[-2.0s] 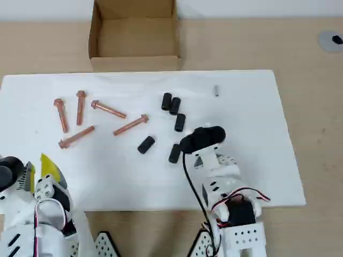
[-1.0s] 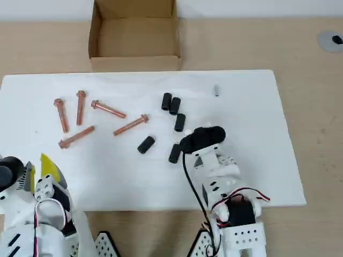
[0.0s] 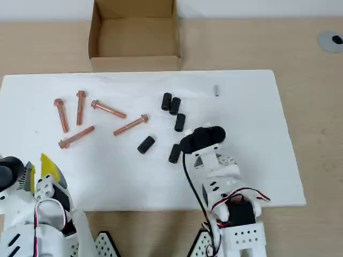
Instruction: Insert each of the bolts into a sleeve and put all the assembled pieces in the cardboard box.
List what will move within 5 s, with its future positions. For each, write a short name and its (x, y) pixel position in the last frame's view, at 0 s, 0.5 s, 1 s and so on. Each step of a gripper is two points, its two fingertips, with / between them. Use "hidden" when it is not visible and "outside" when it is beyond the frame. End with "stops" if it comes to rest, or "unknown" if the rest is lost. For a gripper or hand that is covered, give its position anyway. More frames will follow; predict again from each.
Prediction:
left gripper: (30, 162)/(42, 154) (30, 162)/(42, 154) (30, 162)/(42, 154) (32, 161)/(44, 153) (35, 157)/(47, 149) (22, 143)/(34, 136) (24, 107)/(36, 102) (44, 107)/(57, 101) (49, 108)/(62, 102) (54, 110)/(64, 106) (57, 109)/(63, 107)
right gripper: (195, 140)/(204, 138) (195, 140)/(204, 138) (195, 140)/(204, 138) (195, 140)/(204, 138) (197, 139)/(206, 137) (208, 132)/(219, 130) (225, 115)/(237, 112) (215, 125)/(228, 121) stops

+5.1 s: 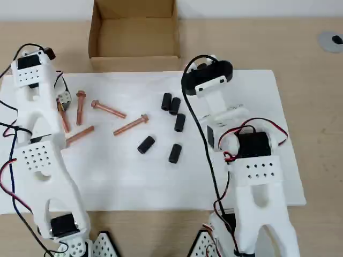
copper bolt: (62, 115) (49, 94) (56, 128) (49, 137) (46, 142) (47, 144) (50, 146) stops
left gripper: (57, 109)/(63, 108) (44, 88)/(50, 86) (52, 119)/(59, 117) (43, 131)/(53, 127) (40, 135)/(49, 133) (42, 138)/(51, 135) (45, 139)/(54, 137) stops
right gripper: (215, 125)/(228, 121) (206, 133)/(219, 129) (178, 141)/(191, 137) (174, 151)/(188, 148) (172, 148)/(187, 145) (171, 148)/(185, 145) (162, 152)/(177, 146) (161, 151)/(176, 145) (162, 149)/(176, 140) (163, 150)/(177, 139) (165, 152)/(179, 141)

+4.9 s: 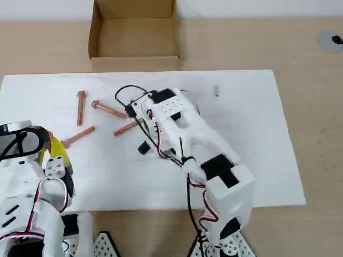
black sleeve: (173, 148) (173, 147) (173, 147) (173, 149) (172, 150) (169, 150) (168, 150) (169, 150) (168, 150) (167, 149) (167, 146)
right gripper: (165, 152)/(180, 141) (166, 152)/(179, 142) (166, 152)/(179, 142) (167, 153)/(180, 143) (167, 155)/(180, 144) (163, 157)/(177, 145) (160, 148)/(175, 137) (161, 152)/(175, 143) (162, 154)/(174, 146) (162, 151)/(172, 145) (161, 148)/(172, 142)

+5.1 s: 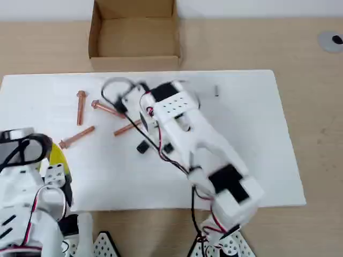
copper bolt: (48, 150) (39, 143) (30, 137) (98, 127) (109, 137) (112, 139) (114, 141) (119, 142) (125, 147) (131, 153) (143, 129)
black sleeve: (167, 145) (163, 136) (160, 127) (122, 161) (120, 162) (120, 162) (121, 163) (123, 164) (127, 162) (132, 159) (143, 131)
left gripper: (44, 144)/(53, 141) (27, 139)/(37, 133) (10, 135)/(21, 125) (82, 121)/(99, 115) (96, 127)/(112, 124) (101, 128)/(115, 126) (103, 129)/(117, 127) (110, 129)/(123, 128) (111, 138)/(126, 140) (109, 150)/(127, 155) (91, 145)/(111, 149)
right gripper: (161, 148)/(172, 141) (157, 139)/(168, 131) (153, 131)/(165, 122) (115, 168)/(123, 152) (113, 168)/(122, 152) (114, 169)/(122, 152) (116, 170)/(123, 153) (118, 171)/(124, 154) (122, 168)/(130, 152) (126, 164)/(137, 150) (136, 134)/(149, 124)

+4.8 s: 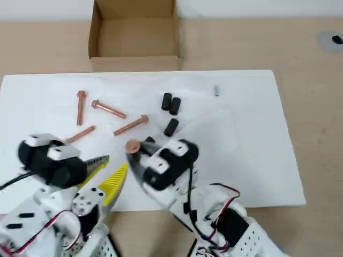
copper bolt: (135, 157) (154, 87) hidden hidden hidden hidden hidden hidden hidden hidden hidden
copper bolt: (80, 108) (80, 108) (80, 108) (80, 108) (80, 108) (80, 108) (80, 108) (81, 108) (83, 107) (70, 107) (62, 110)
black sleeve: (136, 158) (154, 91) hidden hidden hidden hidden (159, 52) (159, 52) (159, 52) hidden hidden
left gripper: (109, 156)/(128, 163) (64, 127)/(86, 127) (46, 127)/(65, 124) (51, 130)/(70, 126) (49, 127)/(68, 123) (61, 114)/(80, 110) (63, 108)/(85, 102) (71, 105)/(90, 101) (79, 103)/(87, 101) (66, 99)/(74, 97) (58, 103)/(67, 101)
right gripper: (129, 161)/(141, 149) (147, 92)/(160, 86) (155, 35)/(165, 33) (153, 48)/(163, 46) (153, 48)/(167, 44) (159, 39)/(174, 35) (168, 36)/(183, 33) (170, 37)/(185, 34) (169, 39)/(185, 37) (166, 51)/(182, 49) (162, 74)/(179, 72)

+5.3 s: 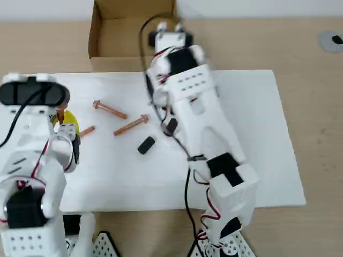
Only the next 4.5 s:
copper bolt: (61, 116) (51, 119) (50, 122) (50, 122) (51, 123) (51, 124) (51, 126) (51, 127) stops
black sleeve: (146, 145) (146, 145) (144, 144) (142, 143) (140, 137) (138, 124) hidden hidden hidden hidden
left gripper: (57, 112)/(66, 110) (47, 115)/(55, 112) (46, 117)/(54, 114) (46, 117)/(54, 114) (46, 118)/(54, 115) (46, 120)/(55, 118) (46, 122)/(55, 119) (47, 123)/(55, 120) (47, 125)/(55, 122) (47, 126)/(56, 124)
right gripper: (160, 99)/(176, 97) (136, 132)/(153, 132) (136, 139)/(151, 144) (136, 138)/(148, 145) (136, 132)/(146, 138) (135, 121)/(145, 127) (138, 131)/(148, 131) (141, 141)/(152, 135) (143, 144)/(153, 137) (145, 146)/(154, 138)

